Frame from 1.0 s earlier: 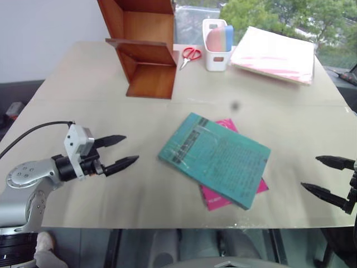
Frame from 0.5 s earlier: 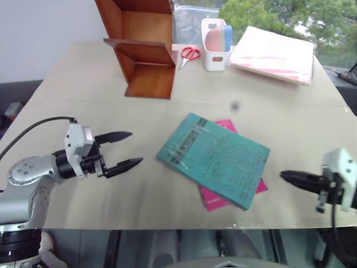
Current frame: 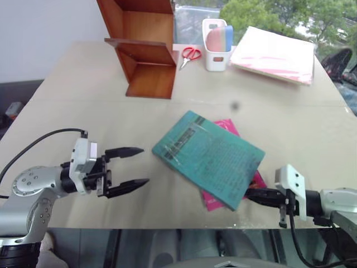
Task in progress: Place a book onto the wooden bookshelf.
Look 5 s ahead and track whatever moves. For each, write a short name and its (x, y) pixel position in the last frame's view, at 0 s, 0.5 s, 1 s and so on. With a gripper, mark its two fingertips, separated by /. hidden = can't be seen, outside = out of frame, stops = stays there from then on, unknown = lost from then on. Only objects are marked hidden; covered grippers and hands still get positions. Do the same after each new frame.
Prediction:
teal book: (210, 156) (204, 152) (204, 152) (207, 144) (222, 101) (238, 58) (210, 34) (180, 33) (150, 33) stops
left gripper: (144, 150)/(150, 180) (154, 165)/(160, 184) (175, 175)/(179, 169) (186, 156)/(188, 142) (199, 115)/(199, 99) (213, 73)/(210, 56) (198, 47)/(195, 31) (182, 43)/(181, 28) (166, 39)/(167, 25) (165, 57)/(169, 48) (165, 87)/(176, 91)
right gripper: (242, 192)/(241, 194) (241, 180)/(240, 189) (263, 152)/(255, 184) (252, 151)/(247, 189) (250, 143)/(244, 180) (248, 136)/(242, 172) (253, 116)/(241, 150) (263, 89)/(244, 120) (274, 61)/(248, 89) (276, 70)/(252, 96) (275, 98)/(255, 123)

